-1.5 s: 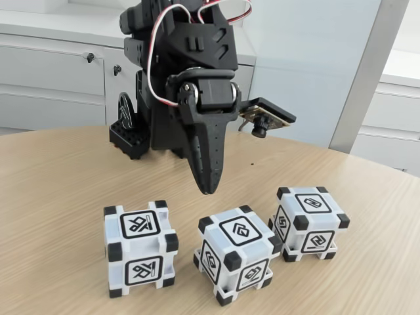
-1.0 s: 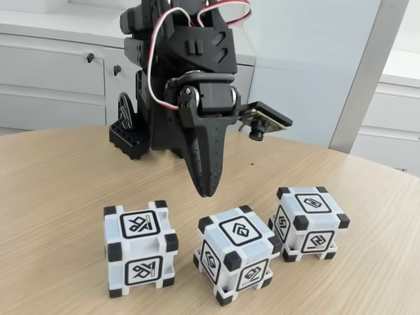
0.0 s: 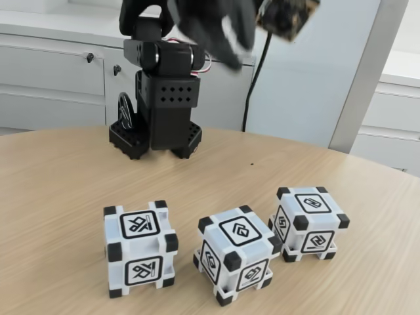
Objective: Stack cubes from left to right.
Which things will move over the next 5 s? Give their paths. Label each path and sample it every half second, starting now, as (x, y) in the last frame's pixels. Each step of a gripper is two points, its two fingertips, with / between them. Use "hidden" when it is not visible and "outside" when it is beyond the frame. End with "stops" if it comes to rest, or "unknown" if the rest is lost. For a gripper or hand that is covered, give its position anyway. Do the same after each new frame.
black robot gripper: (237, 68)/(248, 47) (245, 103)/(289, 80) (254, 139)/(330, 112) (258, 164)/(357, 138) (255, 175)/(364, 152) (253, 186)/(372, 168) (256, 199)/(376, 187) (253, 209)/(364, 199) (255, 217)/(352, 208) (271, 224)/(360, 214) (277, 225)/(346, 221)

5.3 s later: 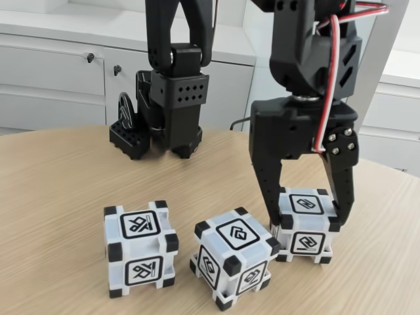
white cube with paperclip-like symbol: (305, 226) (333, 210) (249, 172) (165, 133) (119, 135) (98, 185) (123, 194) (139, 195) (144, 189) (146, 187) (145, 190)
black robot gripper: (276, 224)/(341, 224) (296, 201)/(373, 203) (225, 152)/(264, 157) (155, 104)/(155, 111) (115, 103)/(94, 118) (95, 155)/(67, 188) (117, 170)/(103, 206) (132, 172)/(122, 209) (136, 167)/(128, 202) (137, 165)/(132, 201) (137, 169)/(130, 206)

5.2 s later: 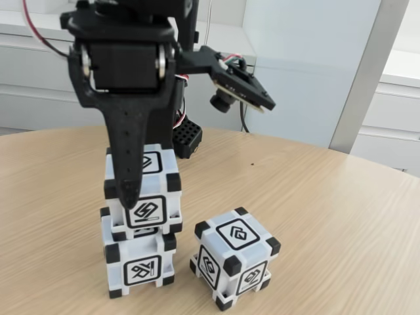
white cube with heart-like symbol: (234, 257) (234, 257) (234, 257) (234, 257) (234, 257) (234, 257) (234, 257) (230, 252) (215, 229) (227, 190) (224, 124)
black robot gripper: (136, 171)/(129, 207) (136, 172)/(129, 222) (137, 140)/(134, 199) (154, 132)/(195, 159) (201, 125)/(301, 116) (218, 151)/(318, 174) (226, 186)/(310, 258) (217, 201)/(275, 276) (221, 206)/(250, 253) (230, 161)/(270, 207) (224, 103)/(272, 134)

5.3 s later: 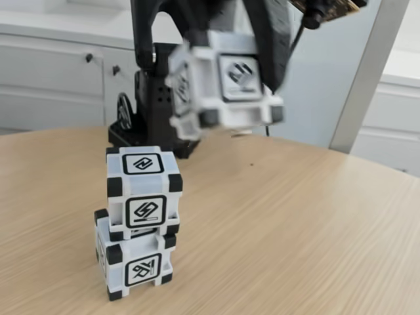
white cube with heart-like symbol: (222, 84) (179, 77) (149, 76) (145, 110) (141, 118) (141, 116) (146, 129) stops
black robot gripper: (220, 68)/(274, 91) (196, 66)/(224, 84) (176, 70)/(186, 86) (171, 102)/(177, 125) (168, 108)/(173, 133) (167, 106)/(171, 131) (167, 106)/(174, 131) (173, 86)/(182, 102) (199, 66)/(222, 65) (230, 47)/(269, 25) (229, 111)/(257, 98)

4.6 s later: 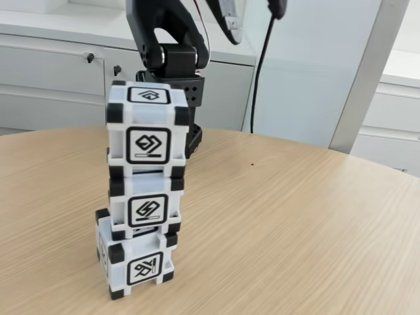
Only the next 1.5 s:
black robot gripper: (236, 43)/(278, 17) (227, 128)/(252, 119) (221, 181)/(234, 181) (222, 184)/(230, 183)

